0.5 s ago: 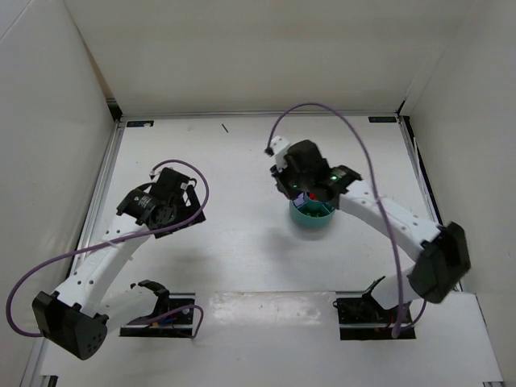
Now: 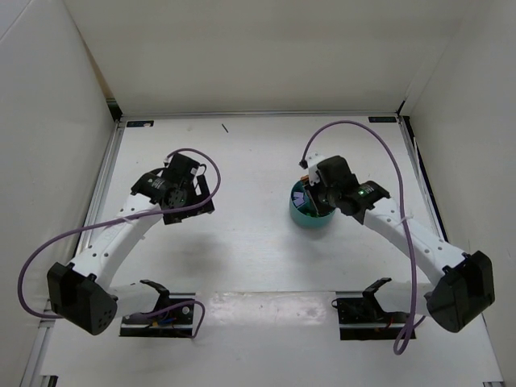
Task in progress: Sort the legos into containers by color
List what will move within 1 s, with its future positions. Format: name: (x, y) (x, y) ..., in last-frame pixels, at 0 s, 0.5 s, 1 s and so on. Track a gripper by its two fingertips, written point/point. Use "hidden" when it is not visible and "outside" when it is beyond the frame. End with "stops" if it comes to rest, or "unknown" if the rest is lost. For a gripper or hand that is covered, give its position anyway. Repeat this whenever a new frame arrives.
robot's left gripper: (181, 219)/(208, 211) (182, 217)/(209, 209) (175, 209)/(203, 202)
robot's right gripper: (312, 205)/(316, 202) (306, 205)/(324, 196) (372, 175)/(395, 187)

